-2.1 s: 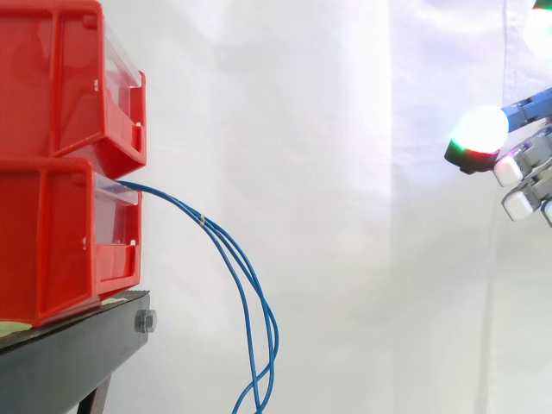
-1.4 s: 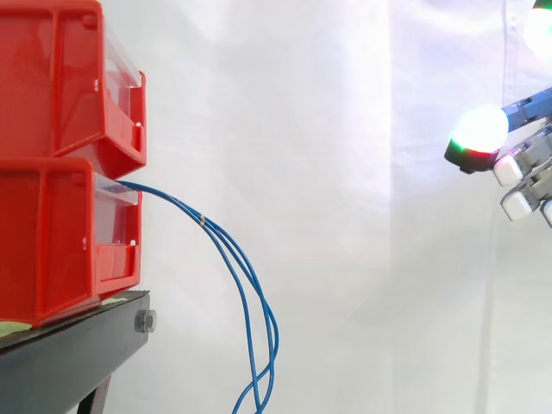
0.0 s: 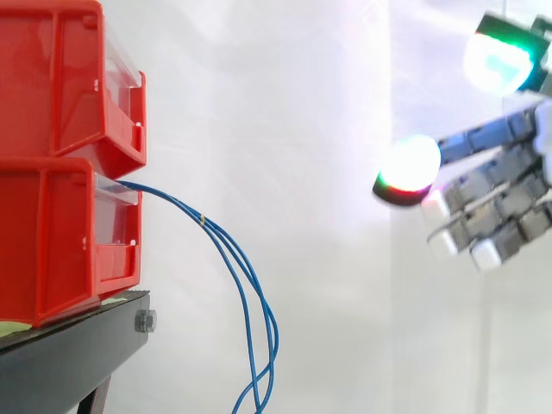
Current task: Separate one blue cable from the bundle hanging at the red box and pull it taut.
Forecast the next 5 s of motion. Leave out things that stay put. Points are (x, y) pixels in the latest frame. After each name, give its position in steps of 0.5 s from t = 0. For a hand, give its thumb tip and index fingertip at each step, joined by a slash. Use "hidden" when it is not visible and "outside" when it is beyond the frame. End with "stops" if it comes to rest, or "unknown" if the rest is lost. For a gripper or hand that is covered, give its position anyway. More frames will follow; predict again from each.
blue cable: (248, 270) (248, 270) (248, 270) (248, 270) (248, 270) (248, 270) (257, 266) (269, 258) (272, 254) (260, 263) (263, 262)
blue cable with tape marker: (248, 262) (248, 262) (248, 262) (248, 262) (248, 262) (248, 262) (251, 257) (253, 250) (253, 248) (244, 262) (250, 258)
blue cable: (230, 267) (230, 267) (230, 267) (230, 267) (230, 267) (230, 267) (242, 260) (256, 249) (256, 248) (254, 255) (257, 254)
five-fingered robot hand: (473, 69)/(386, 167) (438, 99)/(354, 193) (421, 122)/(337, 214) (402, 137)/(314, 231) (318, 209)/(223, 302) (284, 235)/(176, 335) (289, 199)/(161, 297) (306, 146)/(158, 239) (306, 155)/(171, 248) (298, 201)/(176, 300) (293, 196)/(180, 283)

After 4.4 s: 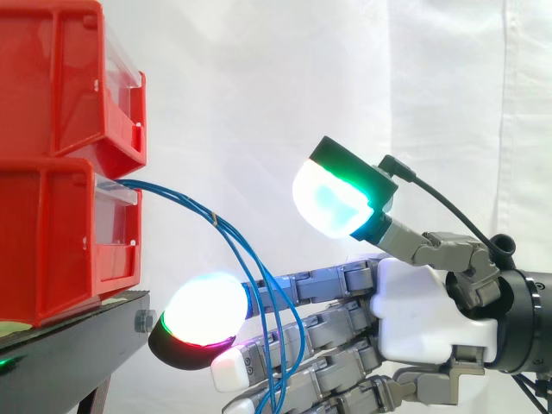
blue cable: (260, 263) (263, 262) (266, 262) (269, 261) (280, 248) (291, 234) (285, 248) (285, 247) (288, 241) (296, 232) (301, 223)
blue cable with tape marker: (243, 263) (249, 259) (254, 255) (260, 251) (269, 237) (279, 223) (269, 244) (270, 242) (276, 234) (288, 223) (294, 216)
blue cable: (254, 255) (256, 254) (259, 252) (262, 251) (276, 243) (291, 236) (273, 242) (276, 241) (284, 239) (297, 232) (302, 224)
five-fingered robot hand: (299, 202)/(175, 304) (294, 197)/(179, 286) (290, 193)/(183, 269) (285, 188)/(186, 251) (283, 165)/(189, 227) (280, 141)/(192, 203) (284, 166)/(202, 234) (283, 168)/(209, 234) (283, 176)/(224, 230) (282, 183)/(239, 216) (283, 194)/(252, 208)

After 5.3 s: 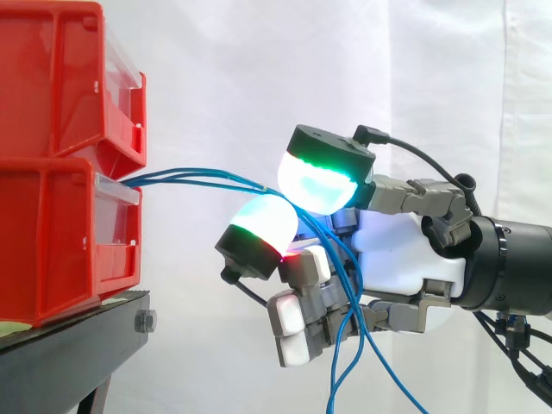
blue cable: (304, 217) (310, 212) (315, 207) (317, 207) (317, 207) (315, 208) (314, 208) (313, 210) stops
blue cable with tape marker: (298, 211) (305, 208) (311, 204) (317, 200) (317, 200) (314, 201) (312, 202) (306, 203) (300, 203) (286, 207) (276, 212)
blue cable: (307, 220) (314, 216) (321, 212) (323, 212) (323, 212) (322, 213) (321, 214) (320, 216) stops
five-fingered robot hand: (286, 189)/(257, 203) (283, 179)/(268, 198) (280, 170)/(276, 193) (294, 147)/(275, 193) (289, 148)/(275, 192) (284, 158)/(273, 193) (280, 168)/(271, 193) (287, 179)/(269, 195) (302, 190)/(268, 197) (295, 186)/(267, 197) (295, 182)/(267, 197)

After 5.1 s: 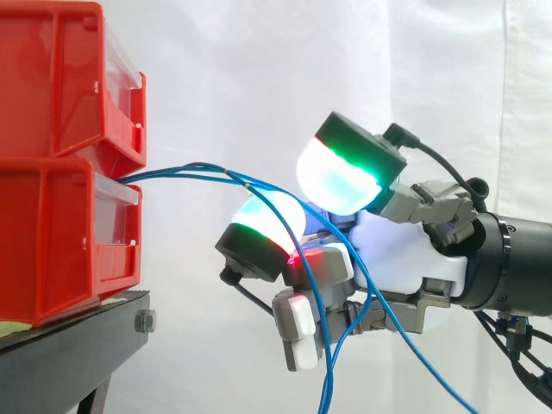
blue cable: (310, 210) (307, 214) (309, 217) (304, 219) (304, 220) (305, 221) (305, 224) (310, 221) (317, 216) (317, 208) (323, 213)
blue cable with tape marker: (277, 212) (275, 216) (257, 223) (251, 230) (249, 231) (246, 232) (244, 235) (253, 234) (261, 230) (260, 222) (254, 226)
blue cable: (322, 219) (310, 216) (302, 212) (299, 218) (294, 220) (295, 220) (293, 221) (298, 222) (304, 221) (308, 210) (306, 214)
five-fingered robot hand: (304, 185)/(267, 197) (272, 179)/(271, 201) (282, 187)/(267, 203) (303, 209)/(267, 208) (299, 174)/(270, 211) (284, 187)/(274, 214) (282, 198)/(275, 217) (293, 199)/(287, 216) (305, 197)/(298, 213) (309, 191)/(295, 206) (303, 168)/(298, 210)

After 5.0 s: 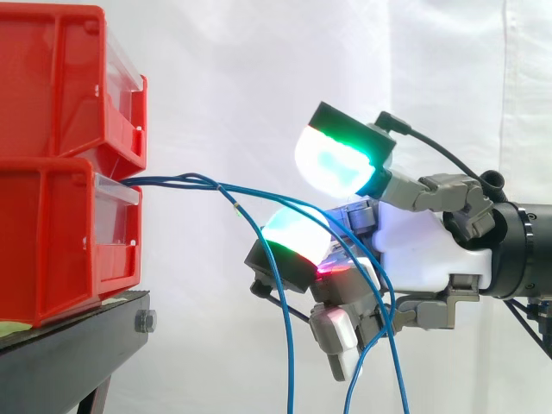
blue cable: (323, 213) (323, 217) (329, 218) (331, 218) (330, 213) (328, 194) (329, 189) (333, 200) (333, 199) (332, 191) (336, 192)
blue cable with tape marker: (254, 226) (253, 228) (261, 229) (266, 231) (265, 231) (272, 223) (269, 222) (254, 229) (252, 228) (255, 221) (252, 223)
blue cable: (306, 214) (304, 215) (313, 213) (317, 214) (308, 221) (272, 251) (244, 272) (235, 275) (233, 276) (226, 278) (227, 278)
five-fingered robot hand: (303, 168)/(298, 210) (303, 193)/(298, 213) (303, 187)/(312, 218) (305, 187)/(321, 221) (308, 191)/(321, 218) (316, 175)/(321, 200) (313, 169)/(323, 194) (300, 179)/(322, 204) (298, 182)/(314, 202) (295, 173)/(310, 193) (299, 167)/(308, 194)

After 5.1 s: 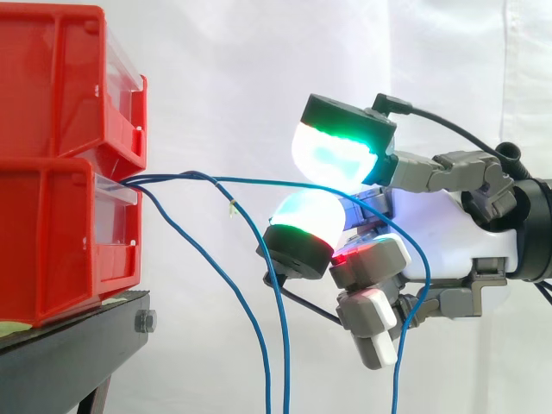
blue cable: (337, 192) (338, 195) (339, 197) (357, 191) (380, 183) (400, 180) (395, 209) (381, 237) (382, 231) (384, 224) (384, 223)
blue cable with tape marker: (251, 223) (253, 222) (255, 221) (256, 228) (256, 236) (254, 241) (253, 243) (244, 248) stops
blue cable: (227, 278) (226, 278) (226, 278) (215, 277) (201, 276) (190, 274) (187, 274) (186, 276) (182, 276) stops
five-fingered robot hand: (300, 166)/(308, 194) (302, 169)/(309, 195) (303, 172)/(309, 196) (346, 170)/(350, 194) (398, 167)/(400, 191) (433, 166)/(437, 189) (438, 200)/(443, 223) (445, 234)/(450, 257) (448, 229)/(452, 251) (451, 224)/(455, 246) (453, 221)/(455, 244)

